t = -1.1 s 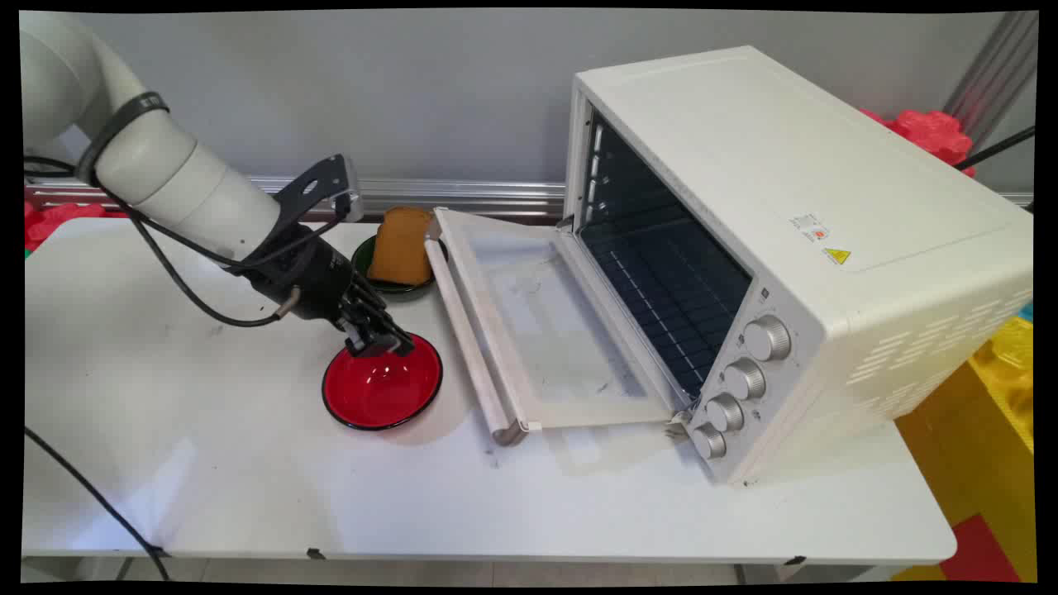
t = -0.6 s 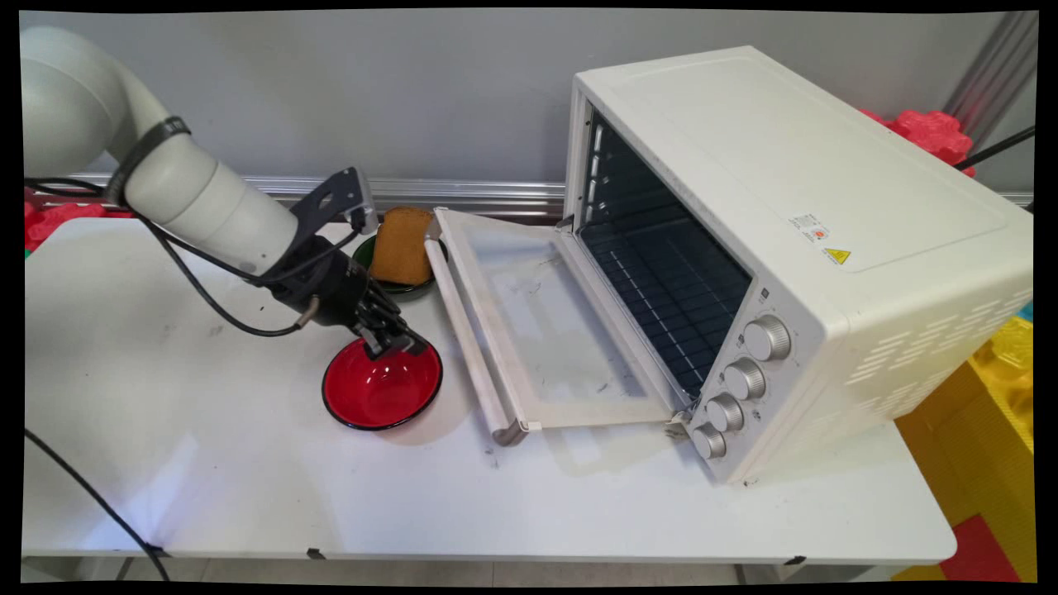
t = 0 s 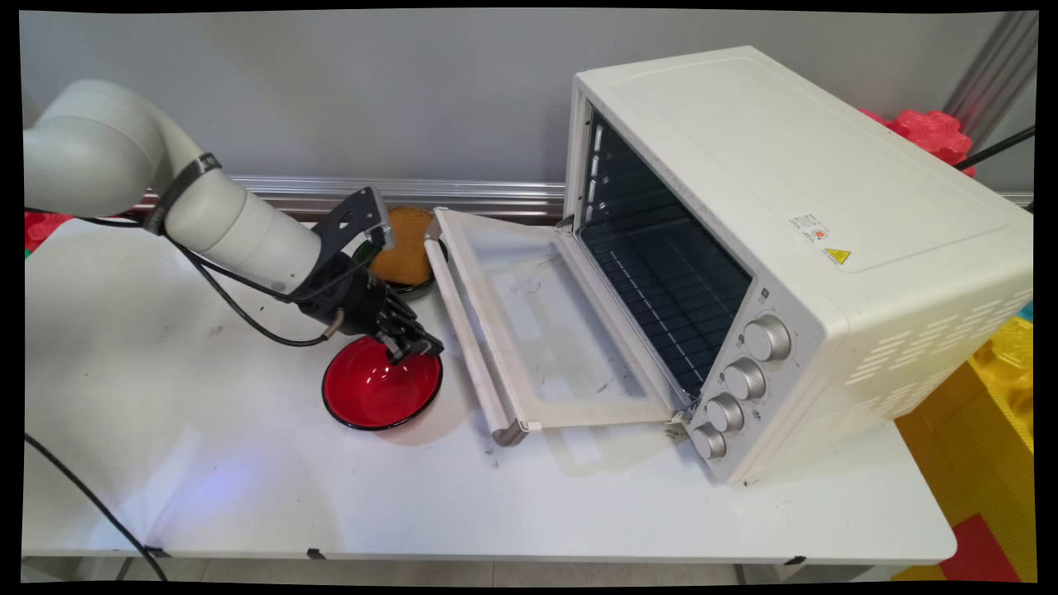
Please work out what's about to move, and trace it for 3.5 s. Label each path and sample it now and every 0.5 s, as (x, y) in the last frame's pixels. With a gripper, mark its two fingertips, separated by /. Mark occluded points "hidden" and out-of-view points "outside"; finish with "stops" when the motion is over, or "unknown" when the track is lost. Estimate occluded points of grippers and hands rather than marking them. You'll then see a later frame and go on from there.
white oven door with glass window: (547, 321) (547, 321) (547, 321) (553, 312) (559, 302) (579, 287) (599, 272) (615, 259)
black robot gripper: (436, 354)/(441, 345) (446, 351)/(451, 342) (455, 342)/(460, 333) (463, 327)/(468, 318) (471, 311)/(476, 302) (494, 290)/(499, 281) (517, 269)/(522, 260) (536, 253)/(541, 243)

